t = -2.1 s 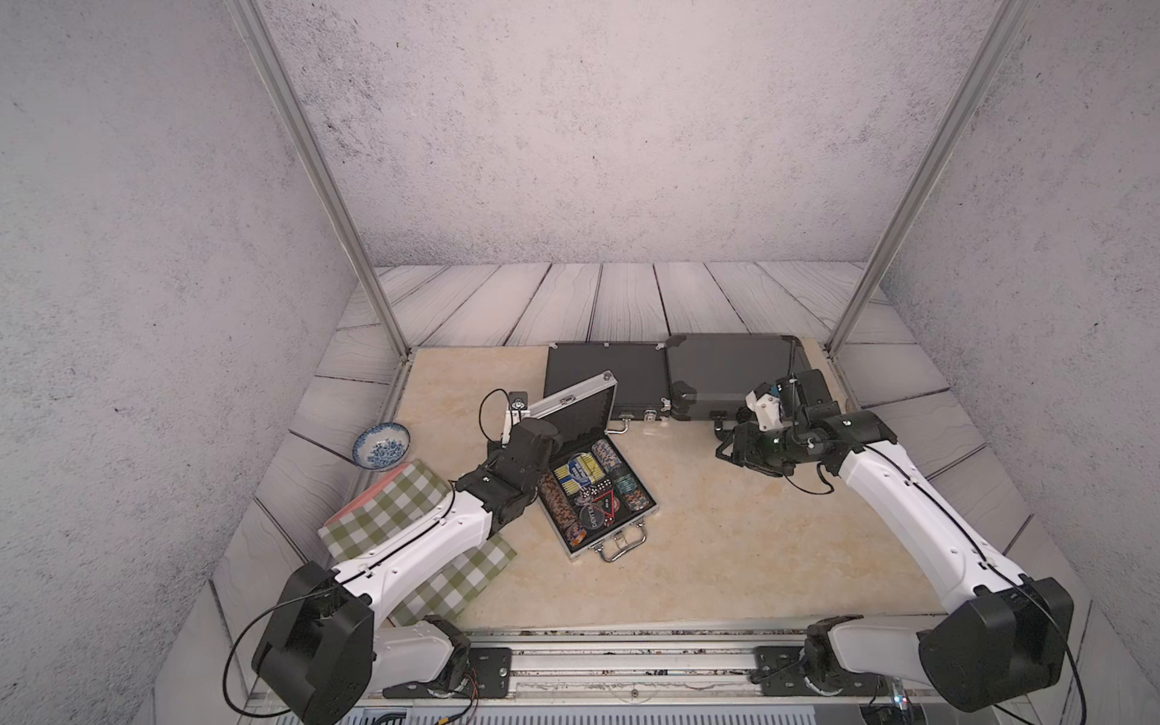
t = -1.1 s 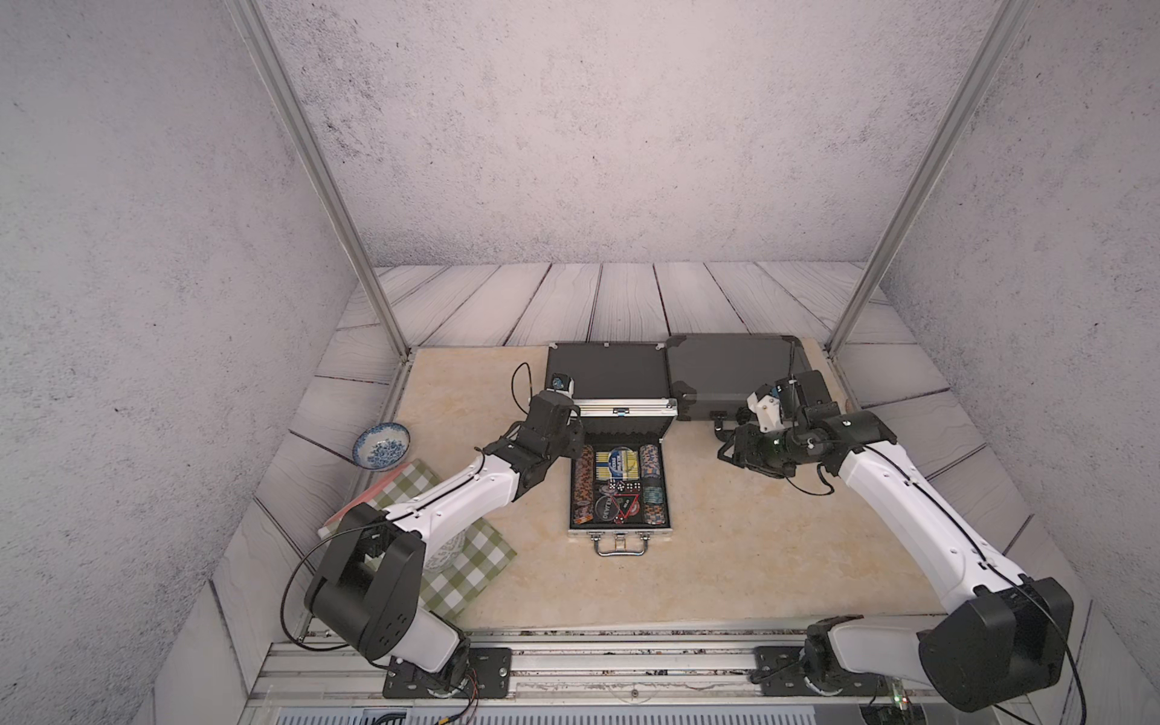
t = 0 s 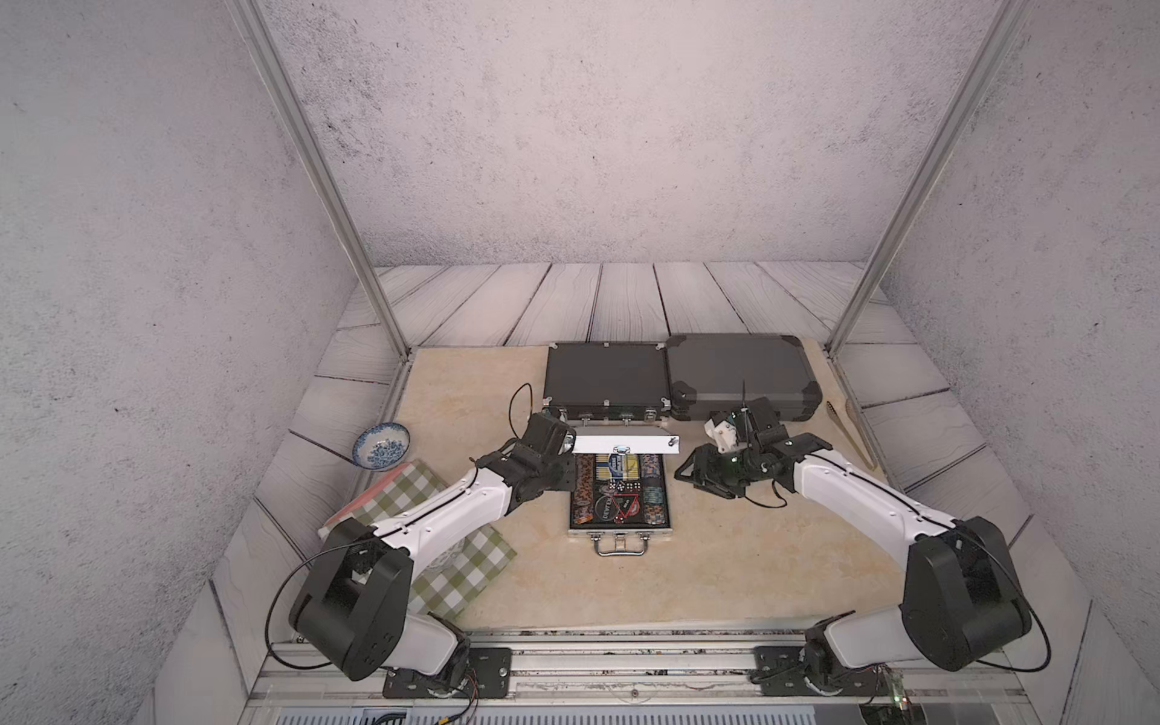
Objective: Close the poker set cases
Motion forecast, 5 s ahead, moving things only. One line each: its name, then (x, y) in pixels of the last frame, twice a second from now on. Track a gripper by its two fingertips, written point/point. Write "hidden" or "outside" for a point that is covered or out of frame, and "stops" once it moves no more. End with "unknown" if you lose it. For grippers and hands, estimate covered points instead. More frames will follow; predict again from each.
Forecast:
small silver poker case: (622, 480) (622, 478) (622, 480) (621, 481) (620, 484) (620, 486) (620, 486) (622, 485) (650, 481) stops
robot's left gripper: (557, 468)/(574, 468) (557, 476)/(572, 476) (546, 503)/(562, 503) (526, 507)/(541, 504) (546, 468)/(559, 465) (559, 477)/(572, 474) (565, 483)/(577, 480) (572, 499)/(589, 495) (601, 496)/(617, 493) (599, 491)/(619, 490) (592, 492)/(617, 496)
robot's right gripper: (676, 474)/(693, 483) (667, 467)/(682, 478) (667, 469)/(681, 482) (668, 476)/(683, 487) (673, 492)/(689, 503) (673, 497)/(690, 508) (675, 492)/(693, 502) (661, 478)/(681, 484) (670, 487)/(691, 493) (682, 494)/(705, 499) (675, 502)/(696, 507)

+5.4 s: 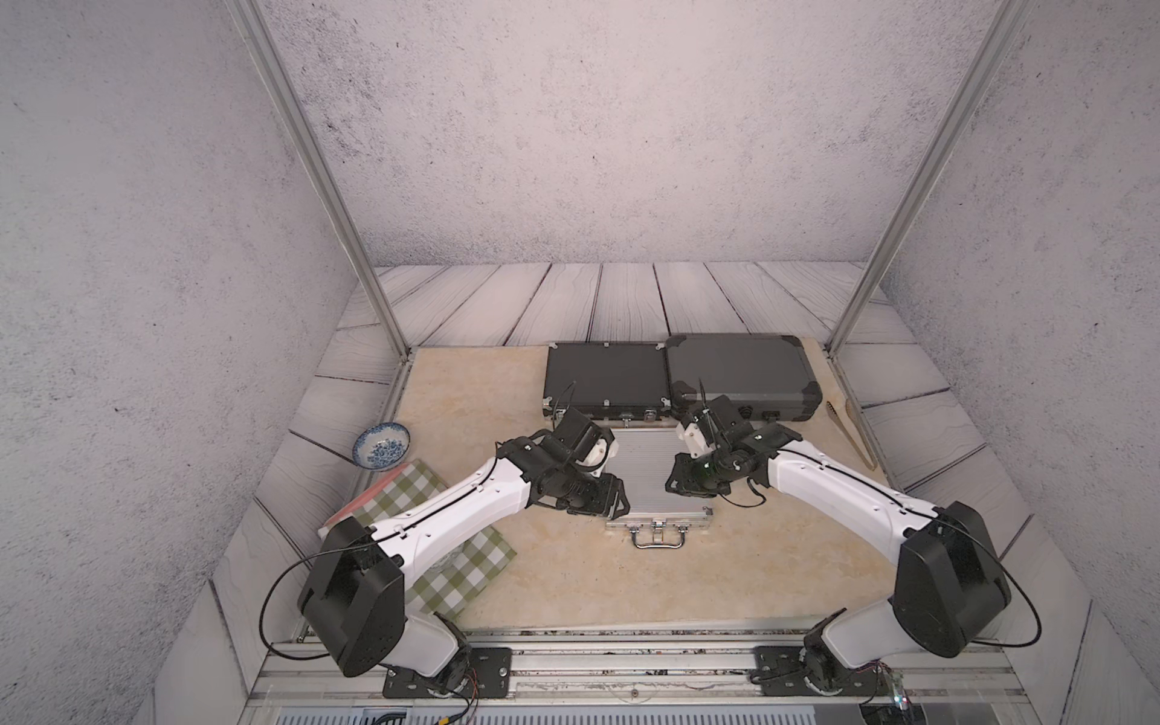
robot's left gripper: (606, 507)/(628, 510) (624, 527)/(649, 528) (652, 529)/(678, 531) (642, 533)/(669, 536) (646, 536)/(673, 539) (658, 536)/(682, 538) (660, 536)/(682, 537) (660, 534)/(682, 533) (662, 527)/(683, 524) (635, 526)/(661, 524) (632, 541)/(663, 539)

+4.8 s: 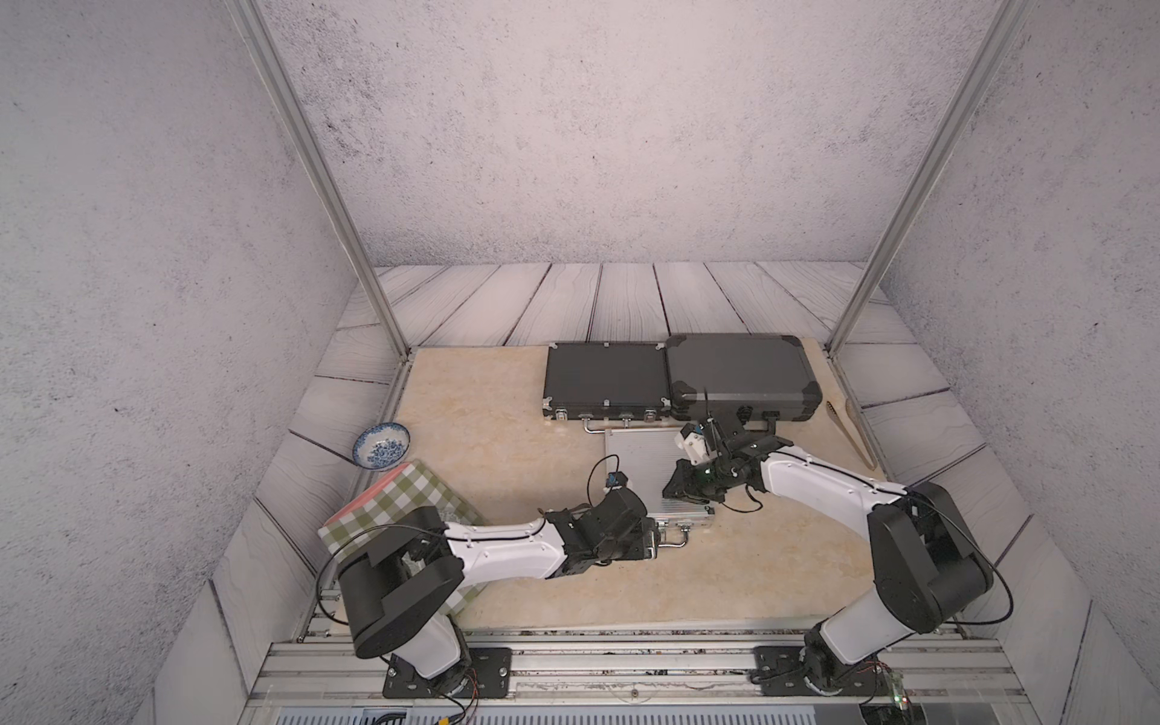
robot's left gripper: (628, 538)/(658, 537) (648, 537)/(673, 535) (664, 522)/(686, 521) (644, 525)/(669, 524) (641, 543)/(671, 544) (650, 541)/(676, 541) (658, 533)/(681, 532) stops

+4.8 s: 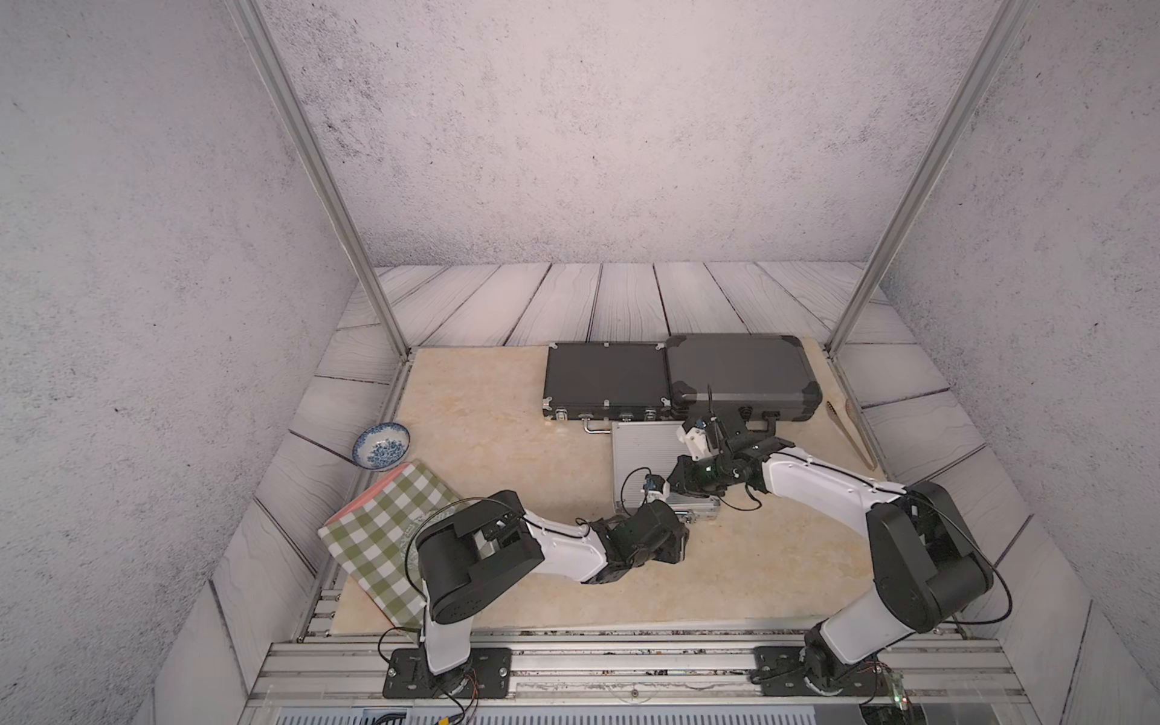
robot's left gripper: (661, 527)/(686, 531) (664, 528)/(688, 531) (674, 522)/(696, 524) (669, 521)/(692, 523) (668, 520)/(692, 523) (667, 519)/(690, 521) (668, 516)/(690, 518) (664, 518)/(687, 519) (660, 518)/(676, 518) (662, 526)/(662, 526) (667, 524)/(667, 524)

